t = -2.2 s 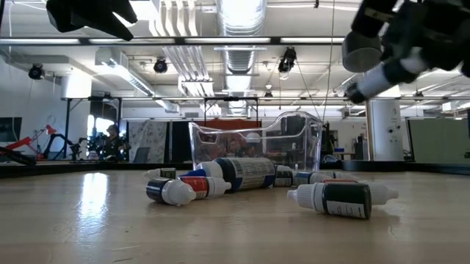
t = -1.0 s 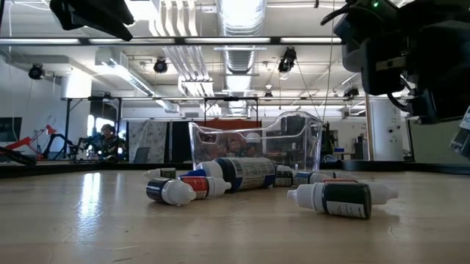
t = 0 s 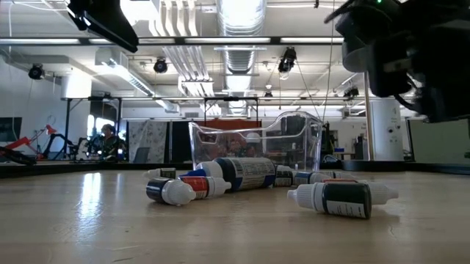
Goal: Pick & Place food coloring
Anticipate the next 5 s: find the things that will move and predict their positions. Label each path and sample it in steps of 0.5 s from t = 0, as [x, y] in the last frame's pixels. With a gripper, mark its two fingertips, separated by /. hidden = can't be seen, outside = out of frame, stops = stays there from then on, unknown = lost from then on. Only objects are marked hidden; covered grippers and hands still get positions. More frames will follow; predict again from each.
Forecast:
slim dark bottle with white cap: hidden hidden hidden hidden hidden hidden hidden hidden hidden [347, 82] [321, 113]
robot's left gripper: [136, 47]/[138, 43] [137, 48]/[139, 45] [137, 47]/[139, 45] [137, 48]/[138, 45] [136, 48]/[138, 45] [135, 49]/[137, 46] [135, 49]/[137, 46] [135, 49]/[137, 46] [136, 49]/[137, 45] [134, 49]/[137, 45] [130, 55]/[133, 50]
robot's right gripper: outside [371, 63]/[398, 66] [461, 84]/outside outside outside outside outside outside outside [342, 58]/[353, 59] [296, 95]/[305, 96]

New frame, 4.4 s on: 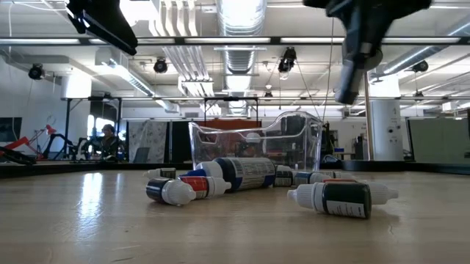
slim dark bottle with white cap: [352, 76] [326, 107] [300, 138] [297, 147] stops
robot's left gripper: [135, 49]/[137, 45] [131, 52]/[134, 47] [120, 68]/[123, 63] [118, 67]/[121, 62] [118, 67]/[121, 62] [121, 66]/[123, 62] [126, 62]/[127, 59] [125, 63]/[126, 59] [125, 62]/[127, 58] [125, 62]/[127, 58] [137, 53]/[139, 47]
robot's right gripper: [359, 56]/[371, 57] [299, 86]/[309, 88] [298, 122]/[307, 122] [303, 126]/[314, 126] [303, 100]/[318, 101] [449, 12]/outside outside outside outside outside outside

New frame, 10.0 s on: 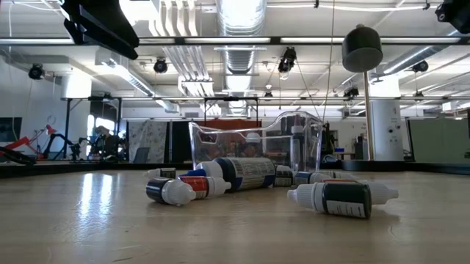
large dark bottle with white label: hidden hidden hidden [295, 93] [296, 122] [298, 145] stops
robot's left gripper: [136, 52]/[139, 45] [136, 53]/[139, 45] [131, 55]/[134, 45] [122, 28]/[127, 13] [125, 19]/[130, 4] [129, 16]/outside [129, 16]/[134, 0] [99, 32]/[98, 17] outside outside outside
robot's right gripper: outside outside [343, 33]/[354, 38] [297, 73]/[305, 76] [297, 111]/[305, 112] [295, 133]/[304, 133] [289, 117]/[304, 118] [291, 73]/[306, 79] [311, 34]/[323, 43] [321, 28]/[336, 38] [329, 43]/[342, 49]

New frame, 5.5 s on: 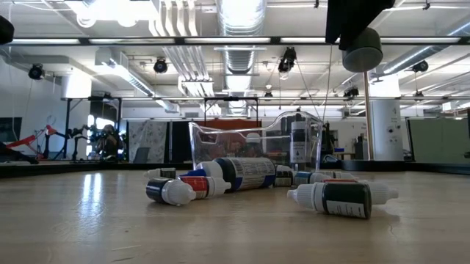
tall red food coloring bottle: hidden hidden hidden hidden hidden [217, 118] [214, 128] [210, 137] [208, 145] stops
robot's left gripper: outside outside outside [130, 36]/[130, 33] [202, 65]/[202, 65] [215, 101]/[215, 101] [200, 122]/[199, 122] [207, 122]/[207, 123] [207, 122]/[207, 123] [203, 120]/[203, 122] [187, 93]/[187, 90]
robot's right gripper: [329, 44]/[342, 49] [330, 44]/[342, 49] [336, 43]/[348, 47] [370, 6]/[382, 17] [357, 3]/[371, 13] [339, 17]/[359, 24] [335, 30]/[356, 34] [330, 31]/[352, 36] [331, 31]/[354, 37] [331, 31]/[353, 37] [340, 39]/[359, 43]

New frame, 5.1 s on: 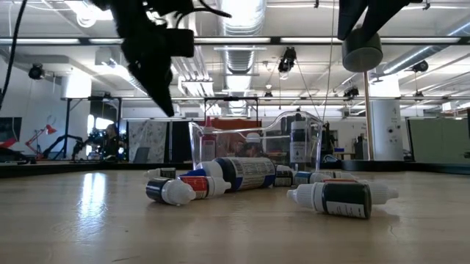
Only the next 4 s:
small black dropper bottle: [161, 174] [161, 174] [182, 123] [203, 72] hidden hidden hidden hidden hidden
small dropper bottle with white label: [339, 177] [339, 177] [339, 177] [339, 177] [339, 177] [339, 177] [339, 177] [337, 177] [311, 145]
robot's left gripper: [172, 112]/[171, 110] [166, 149]/[164, 148] [170, 178]/[170, 181] [182, 130]/[182, 130] [233, 75]/[236, 74] [214, 48]/[214, 42] [142, 115]/[142, 111] [146, 129]/[147, 128] [157, 130]/[157, 131]
robot's right gripper: [341, 40]/[360, 43] [342, 41]/[359, 44] [341, 41]/[359, 44] [343, 42]/[361, 45] [347, 46]/[364, 48] [360, 66]/[365, 72] [361, 163]/[352, 159] [340, 191]/[334, 185] [326, 186]/[327, 186]

